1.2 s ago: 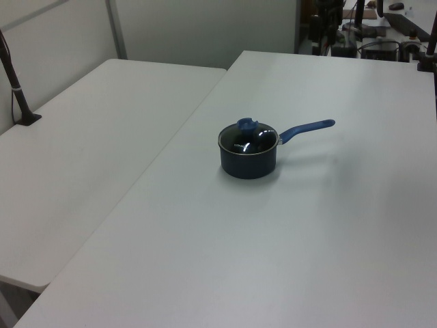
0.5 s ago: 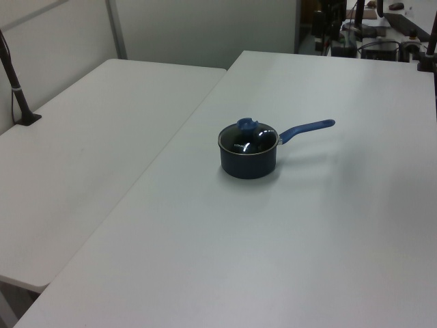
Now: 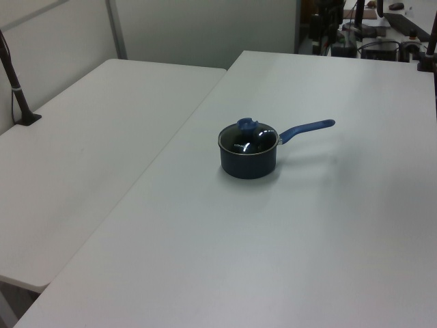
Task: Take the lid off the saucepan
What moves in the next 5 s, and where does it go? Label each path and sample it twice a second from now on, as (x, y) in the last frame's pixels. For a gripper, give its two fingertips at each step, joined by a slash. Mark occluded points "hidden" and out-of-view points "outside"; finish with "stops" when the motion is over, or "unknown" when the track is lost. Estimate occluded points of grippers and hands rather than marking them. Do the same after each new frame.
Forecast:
glass lid with blue knob: (248, 137) (248, 137) (248, 137) (248, 137) (248, 137) (248, 136) (248, 135) (249, 106) (280, 78) (288, 86) (287, 103)
robot gripper: (316, 53)/(333, 43) (285, 82)/(304, 69) (250, 106)/(273, 96) (238, 121)/(261, 110) (237, 130)/(257, 120) (239, 131)/(254, 122) (239, 131)/(253, 122) (241, 98)/(255, 90) (273, 70)/(286, 63) (281, 79)/(294, 72) (280, 97)/(292, 90)

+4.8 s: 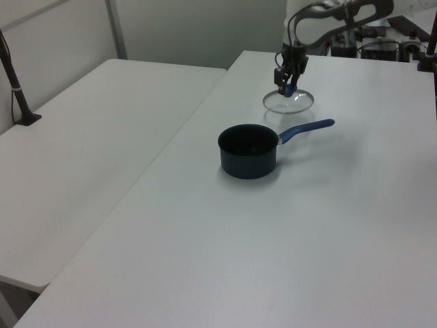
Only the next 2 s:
glass lid with blue knob: (288, 100) (285, 111) stops
robot gripper: (281, 94)/(293, 86) (278, 104)/(290, 98) (277, 100)/(295, 89) (288, 70)/(307, 60) (315, 61)/(331, 50)

